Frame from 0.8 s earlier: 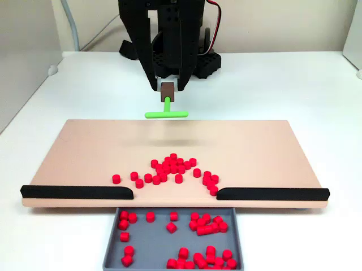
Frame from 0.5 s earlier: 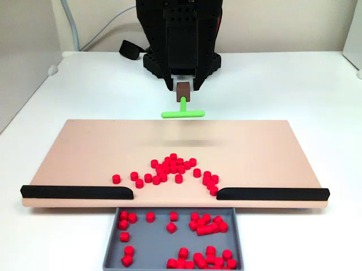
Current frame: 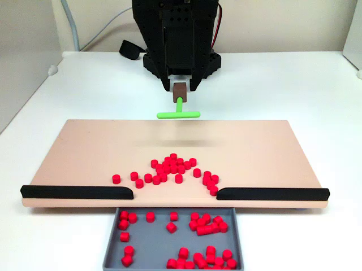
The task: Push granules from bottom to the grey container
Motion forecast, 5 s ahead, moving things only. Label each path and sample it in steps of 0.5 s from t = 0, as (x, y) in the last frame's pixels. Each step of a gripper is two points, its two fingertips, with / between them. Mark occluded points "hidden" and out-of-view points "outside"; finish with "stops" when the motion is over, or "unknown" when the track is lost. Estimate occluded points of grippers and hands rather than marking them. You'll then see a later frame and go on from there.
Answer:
green T-shaped pusher with brown handle: (179, 103) (179, 103) (179, 103) (180, 103) (180, 103) (175, 110) (171, 119) (173, 129) (176, 133) (177, 133) (173, 137)
gripper: (186, 95)/(178, 95) (186, 95)/(178, 95) (186, 95)/(178, 95) (186, 95)/(178, 95) (186, 95)/(177, 95) (186, 100)/(178, 100) (178, 108)/(170, 108) (182, 118)/(174, 118) (183, 123)/(175, 123) (180, 124)/(172, 124) (176, 128)/(169, 128)

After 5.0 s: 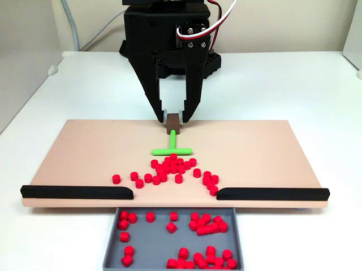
green T-shaped pusher with brown handle: (173, 137) (171, 145) (169, 153) (169, 158) (170, 160) (171, 162) (170, 168) (169, 172) (179, 163) (181, 129) (180, 104)
pile of red granules: (169, 171) (168, 176) (167, 181) (167, 185) (166, 187) (166, 190) (164, 206) (162, 229) (162, 234) stops
gripper: (176, 128)/(169, 128) (175, 136)/(166, 136) (174, 146)/(165, 145) (173, 154)/(165, 154) (177, 152)/(168, 152) (181, 153)/(173, 153) (181, 158)/(172, 158) (180, 164)/(171, 163) (189, 161)/(180, 160) (192, 110)/(182, 110) (186, 95)/(177, 95)

